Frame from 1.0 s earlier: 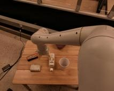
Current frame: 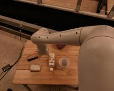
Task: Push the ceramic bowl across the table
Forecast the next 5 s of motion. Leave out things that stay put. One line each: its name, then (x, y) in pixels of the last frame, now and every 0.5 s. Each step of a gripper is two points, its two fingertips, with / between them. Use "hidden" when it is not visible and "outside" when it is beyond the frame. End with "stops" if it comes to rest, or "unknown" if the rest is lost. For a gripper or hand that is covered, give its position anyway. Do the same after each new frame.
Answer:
robot's right gripper: (40, 60)/(51, 59) (40, 60)/(51, 59) (40, 60)/(51, 59) (40, 60)/(51, 59) (40, 60)/(51, 59) (40, 60)/(51, 59) (41, 57)/(52, 56) (47, 53)/(58, 53) (53, 50)/(62, 50) (56, 49)/(64, 49) (56, 49)/(65, 49)

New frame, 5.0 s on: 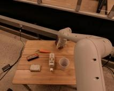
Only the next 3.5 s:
dark purple ceramic bowl: (61, 44) (61, 44) (60, 42) (59, 40) (57, 38) (56, 37) hidden hidden
robot's right gripper: (56, 49)/(65, 49) (56, 49)/(64, 49) (56, 46)/(64, 46) (54, 44)/(62, 44) (53, 42)/(61, 42) (52, 41)/(59, 40) (51, 40)/(58, 39) (51, 40)/(58, 39)

